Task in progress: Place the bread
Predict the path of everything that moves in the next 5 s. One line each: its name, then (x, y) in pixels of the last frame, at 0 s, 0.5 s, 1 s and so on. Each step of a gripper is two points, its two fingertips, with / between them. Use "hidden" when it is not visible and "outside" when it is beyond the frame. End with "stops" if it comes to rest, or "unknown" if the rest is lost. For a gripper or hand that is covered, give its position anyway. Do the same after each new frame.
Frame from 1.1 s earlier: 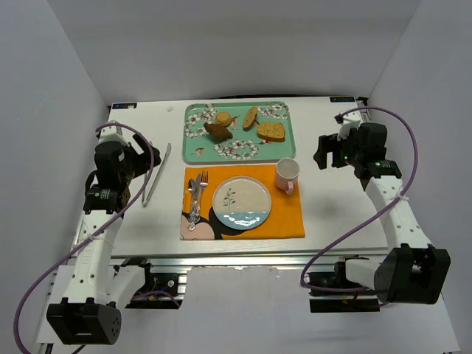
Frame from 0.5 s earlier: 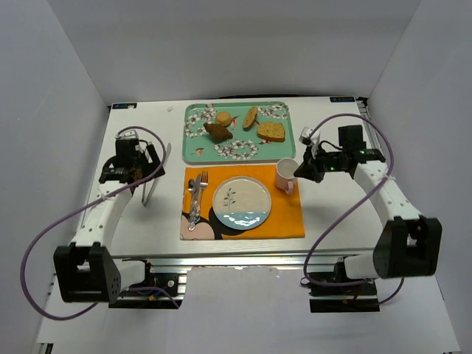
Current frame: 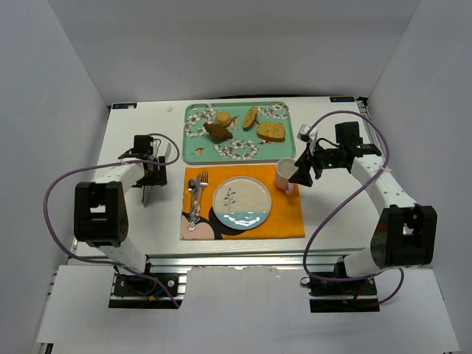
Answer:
metal tongs: (153, 174) (151, 173) (151, 166) (170, 153) (189, 144) (192, 143) (196, 142) (198, 143) (202, 143) (204, 144) (204, 153)
robot's left gripper: (142, 186)/(161, 184) (143, 183)/(158, 182) (152, 181)/(153, 181) (170, 152)/(174, 149) (186, 154)/(191, 150) (187, 153)/(193, 148) (192, 150)/(197, 144) (193, 155)/(199, 149) (197, 153)/(203, 147) (202, 153)/(206, 149) (197, 157)/(201, 153)

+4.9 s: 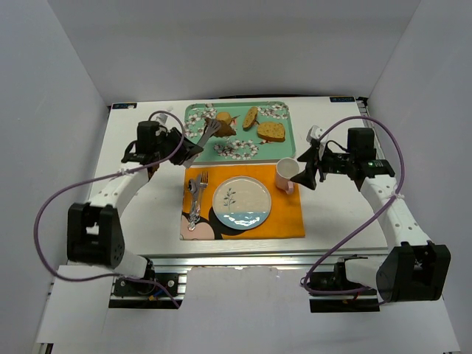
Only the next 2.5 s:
metal tongs: (202, 144) (213, 198) (215, 201) (206, 189) (178, 163) (165, 160)
dark brown croissant: (220, 128) (237, 186) (240, 192) stops
robot's left gripper: (198, 154)/(202, 150) (207, 205)/(212, 201) (209, 212)/(217, 206) (205, 201)/(213, 196) (181, 163)/(184, 162) (161, 167)/(164, 167)

